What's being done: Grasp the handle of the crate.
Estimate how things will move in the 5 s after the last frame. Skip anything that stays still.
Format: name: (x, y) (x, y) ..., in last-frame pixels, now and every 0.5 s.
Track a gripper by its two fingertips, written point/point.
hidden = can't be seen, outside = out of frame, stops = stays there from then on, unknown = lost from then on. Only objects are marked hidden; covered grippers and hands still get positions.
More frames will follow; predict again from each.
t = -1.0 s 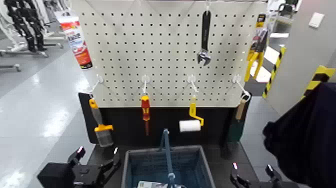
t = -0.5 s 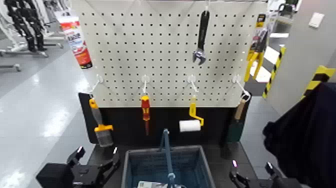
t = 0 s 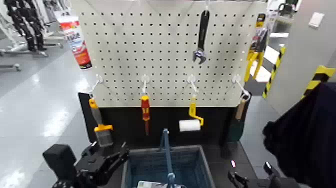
blue-gray crate with handle: (169, 175) (169, 175) (169, 175) (169, 175) (169, 175) (169, 174) (167, 166) (171, 174) (175, 181) (171, 181) (172, 181)
left black gripper: (96, 144)/(125, 144) (118, 154)/(139, 142) (131, 158)/(149, 143) (145, 161)/(160, 144) (160, 164)/(171, 144) (166, 160)/(174, 149) (170, 156)/(173, 151) (172, 161)/(176, 156) (175, 165)/(179, 161) (173, 161)/(176, 157) (173, 162)/(177, 158)

